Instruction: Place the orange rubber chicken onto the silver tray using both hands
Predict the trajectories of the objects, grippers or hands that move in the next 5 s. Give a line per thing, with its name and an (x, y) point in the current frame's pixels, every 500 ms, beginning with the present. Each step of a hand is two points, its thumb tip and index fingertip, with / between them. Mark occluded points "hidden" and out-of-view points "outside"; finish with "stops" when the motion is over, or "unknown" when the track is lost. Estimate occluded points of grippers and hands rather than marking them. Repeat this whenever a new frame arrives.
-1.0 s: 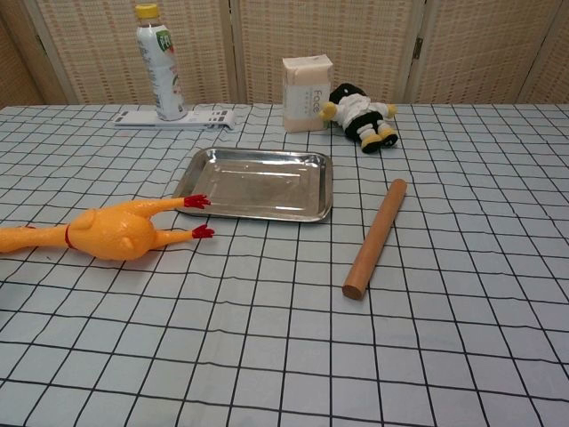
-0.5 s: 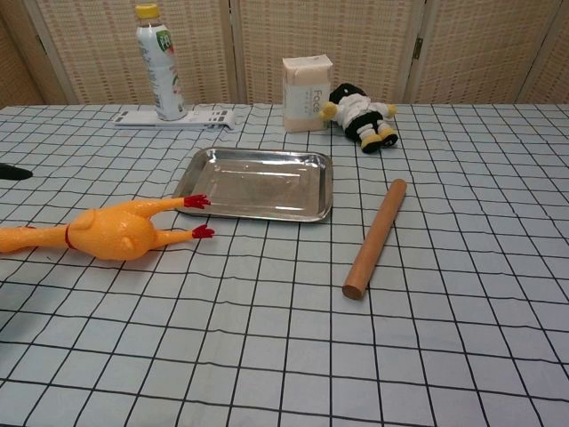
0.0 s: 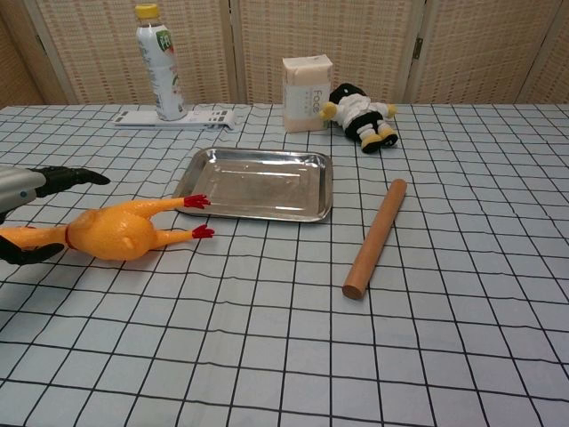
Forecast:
orange rubber chicken: (96, 230) (96, 233) (113, 225) (156, 210) (180, 207) (196, 208) (194, 207) (194, 204) (196, 206) (202, 205) (197, 196)
left robot hand: (65, 246)/(110, 181) (78, 250)/(105, 206) (98, 243)/(119, 206) (139, 230)/(161, 190) (161, 227)/(185, 184) (173, 228)/(197, 181) (173, 227)/(197, 180) (173, 226)/(196, 179) (176, 227)/(200, 180) (180, 218)/(205, 175) (178, 213)/(203, 168)
right robot hand: outside outside outside (448, 267)/(374, 133) (303, 269)/(250, 157) (245, 259)/(213, 166) (233, 247)/(214, 171) (235, 236)/(214, 171) (255, 238)/(220, 137) (247, 249)/(216, 173) (239, 231)/(222, 163)

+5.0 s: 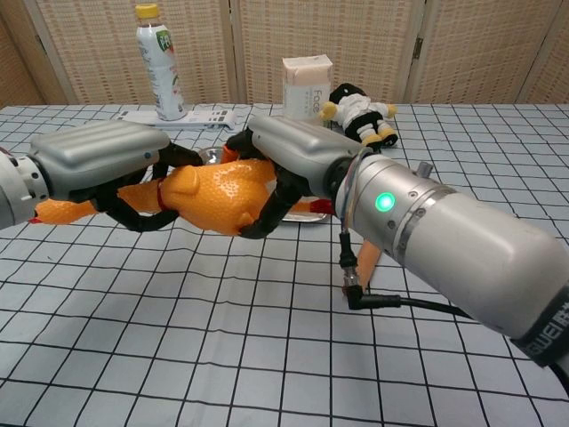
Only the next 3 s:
orange rubber chicken: (197, 196) (197, 183) (218, 158) (241, 165) (251, 176) stops
left robot hand: (178, 213)/(203, 168) (179, 201)/(201, 157) (203, 173)/(221, 134) (225, 172)/(246, 133) (236, 175)/(263, 127) outside outside
right robot hand: (239, 231)/(222, 163) (288, 198)/(248, 91) (389, 150)/(357, 41) (430, 152)/(397, 54) (432, 155)/(401, 61) outside outside

